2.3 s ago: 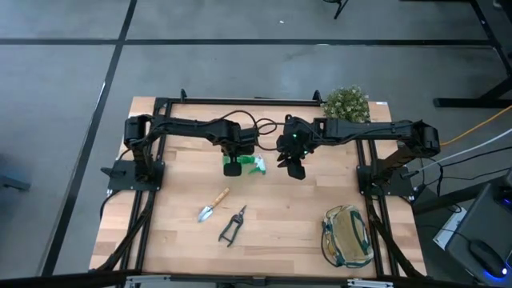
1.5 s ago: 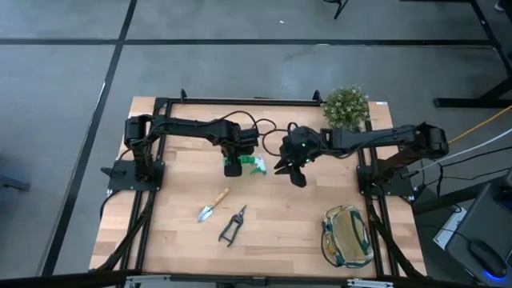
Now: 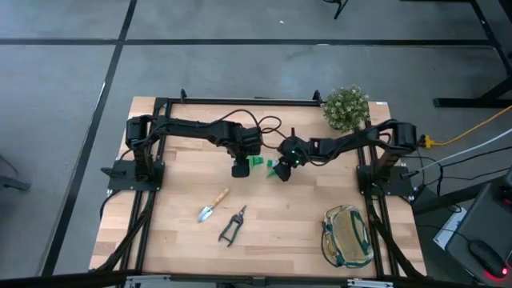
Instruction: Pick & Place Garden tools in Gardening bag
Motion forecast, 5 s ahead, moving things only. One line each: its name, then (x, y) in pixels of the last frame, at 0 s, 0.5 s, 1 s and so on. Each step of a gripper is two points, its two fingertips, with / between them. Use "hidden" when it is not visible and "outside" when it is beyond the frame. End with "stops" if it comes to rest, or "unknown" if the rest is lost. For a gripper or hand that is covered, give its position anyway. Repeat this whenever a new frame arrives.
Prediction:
green spray bottle: (255, 163) (256, 164) (259, 161) (265, 152) (277, 130) (287, 120) (293, 118) (291, 114) (289, 111) (288, 109) (287, 107)
robot's left gripper: (246, 157)/(246, 164) (246, 159)/(246, 167) (248, 158)/(250, 165) (254, 147)/(256, 154) (263, 127)/(267, 134) (275, 125)/(278, 131) (282, 121)/(285, 128) (274, 109)/(278, 116) (271, 105)/(274, 111) (272, 110)/(275, 116) (272, 111)/(275, 118)
robot's right gripper: (274, 169)/(279, 162) (270, 165)/(272, 161) (269, 163)/(271, 158) (275, 153)/(277, 147) (289, 135)/(291, 129) (305, 123)/(308, 117) (316, 114)/(318, 108) (317, 120)/(317, 113) (301, 112)/(302, 101) (298, 103)/(300, 91) (296, 104)/(298, 91)

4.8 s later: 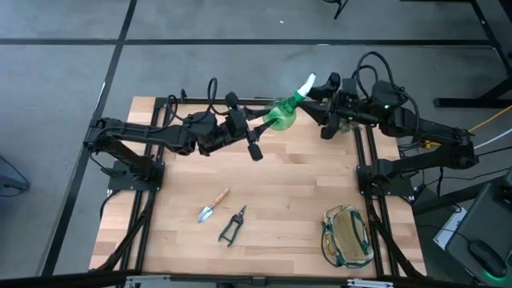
green spray bottle: (287, 107) (288, 108) (288, 108) (289, 107) (289, 106) (288, 109) (287, 114) (288, 116) (288, 117) (286, 124) (278, 143)
robot's left gripper: (272, 111)/(275, 117) (273, 112)/(276, 119) (272, 111)/(275, 118) (272, 111)/(275, 117) (272, 110)/(275, 117) (272, 111)/(275, 118) (272, 118)/(275, 125) (273, 118)/(276, 124) (273, 116)/(276, 123) (273, 120)/(276, 126) (265, 142)/(268, 148)
robot's right gripper: (298, 101)/(300, 90) (294, 109)/(296, 95) (290, 111)/(291, 100) (293, 111)/(293, 97) (294, 109)/(294, 95) (293, 105)/(294, 98) (291, 114)/(291, 107) (296, 115)/(296, 108) (295, 114)/(295, 107) (290, 118)/(290, 112) (280, 141)/(280, 135)

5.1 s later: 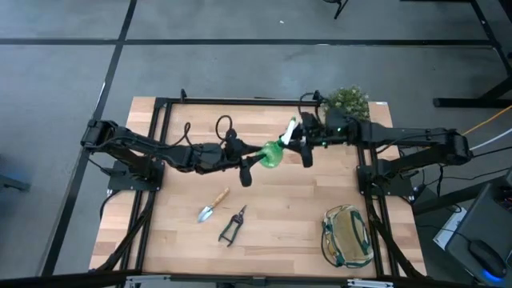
green spray bottle: (276, 148) (272, 163) (269, 178) (270, 182) (270, 183) (271, 186) stops
robot's left gripper: (264, 148)/(266, 153) (261, 174)/(262, 179) (257, 181)/(258, 186) (258, 179)/(258, 190) (260, 175)/(260, 188) (264, 183)/(263, 196) (271, 184)/(270, 196) (275, 180)/(275, 192) (276, 181)/(276, 193) (278, 183)/(277, 195) (276, 186)/(276, 193)
robot's right gripper: (279, 145)/(279, 139) (268, 171)/(269, 165) (267, 181)/(267, 176) (266, 183)/(266, 177) (267, 184)/(267, 178) stops

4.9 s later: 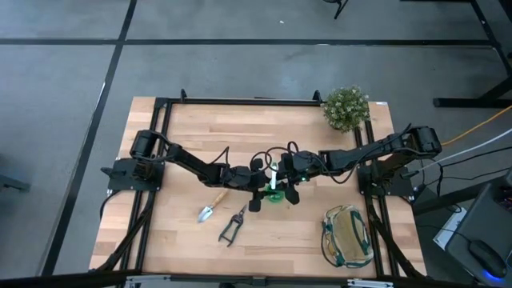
robot's right gripper: (269, 188)/(269, 181) (273, 188)/(273, 181) (272, 189)/(272, 182) (271, 193)/(270, 182) (277, 188)/(277, 177) (276, 185)/(276, 174) (272, 186)/(272, 179) (272, 187)/(273, 181) (274, 189)/(275, 184) (277, 186)/(277, 181) (271, 180)/(273, 172)

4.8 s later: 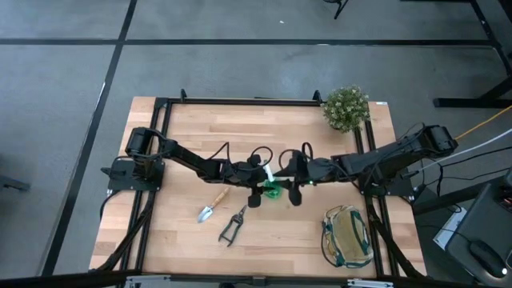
green spray bottle: (271, 184) (271, 183) (271, 183) (271, 183) (272, 181) (272, 180) (273, 172) stops
robot's left gripper: (273, 181)/(273, 188) (273, 181)/(273, 188) (273, 180)/(273, 187) (272, 179)/(273, 187) (272, 179)/(273, 186) (272, 176)/(273, 183) (270, 168)/(273, 175) (271, 169)/(273, 176) (270, 172)/(272, 179) stops
robot's right gripper: (272, 182)/(273, 175) (270, 179)/(273, 168) (267, 173)/(272, 163) (268, 177)/(273, 168) (275, 172)/(276, 170) (278, 173)/(279, 171) (276, 183)/(276, 182) (281, 178)/(281, 177) (285, 177)/(285, 176) (282, 178)/(282, 177) (278, 176)/(281, 170)

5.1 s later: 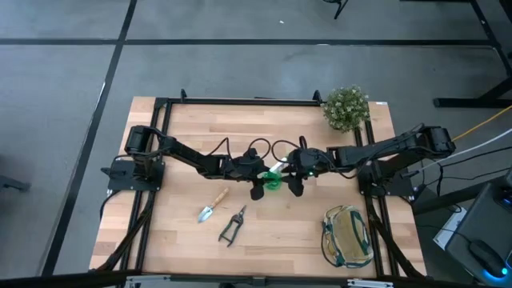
green spray bottle: (274, 175) (271, 174) (267, 165) (262, 157) (260, 155) (260, 155) (259, 156) (259, 157) (259, 157) (258, 156) (253, 147)
tan and green gardening bag: (348, 236) (348, 236) (348, 236) (348, 236) (348, 236) (348, 236) (348, 235) (343, 230) (323, 217) (303, 196) (295, 184)
robot's left gripper: (271, 173)/(273, 181) (270, 170)/(271, 177) (270, 161)/(270, 169) (259, 153)/(261, 161) (258, 151)/(259, 159) (258, 151)/(259, 159) (258, 152)/(259, 160) (257, 152)/(258, 161) (257, 152)/(258, 161) (257, 152)/(258, 160) (247, 139)/(249, 147)
robot's right gripper: (279, 179)/(281, 172) (295, 186)/(295, 181) (312, 183)/(313, 179) (350, 217)/(349, 214) (361, 242)/(361, 241) (347, 231)/(347, 231) (341, 223)/(341, 222) (331, 215)/(331, 215) (310, 199)/(310, 199) (288, 176)/(288, 176) (282, 158)/(282, 158)

